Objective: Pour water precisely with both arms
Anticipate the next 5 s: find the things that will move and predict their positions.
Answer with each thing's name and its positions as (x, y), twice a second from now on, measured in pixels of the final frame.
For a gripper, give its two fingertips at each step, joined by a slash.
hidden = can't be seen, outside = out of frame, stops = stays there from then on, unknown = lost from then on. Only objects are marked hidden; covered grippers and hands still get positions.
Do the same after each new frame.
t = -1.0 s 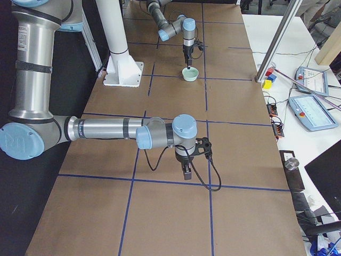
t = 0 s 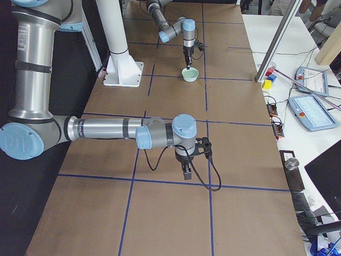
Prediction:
pale green bowl: (190, 74) (194, 72) (196, 63) (198, 49) (196, 33) (194, 24) (191, 22) (191, 23) (191, 25) (192, 27) (191, 29)
robot's left gripper: (188, 69)/(188, 70) (190, 68)/(190, 68) (195, 61)/(195, 61) (196, 45)/(196, 45) (196, 28)/(196, 28) (192, 18)/(192, 18) (190, 19)/(190, 19) (191, 20)/(191, 20) (192, 21)/(192, 21) (191, 24)/(191, 24) (190, 26)/(190, 26)

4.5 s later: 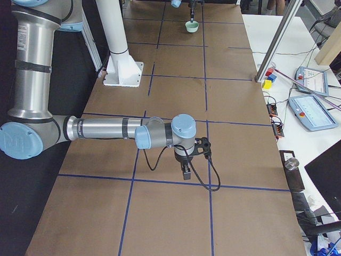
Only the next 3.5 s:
robot's left gripper: (191, 23)/(191, 24) (190, 26)/(190, 26) (190, 27)/(190, 27) (190, 26)/(190, 27) (192, 17)/(191, 20) (192, 5)/(190, 9) outside/(187, 1) outside

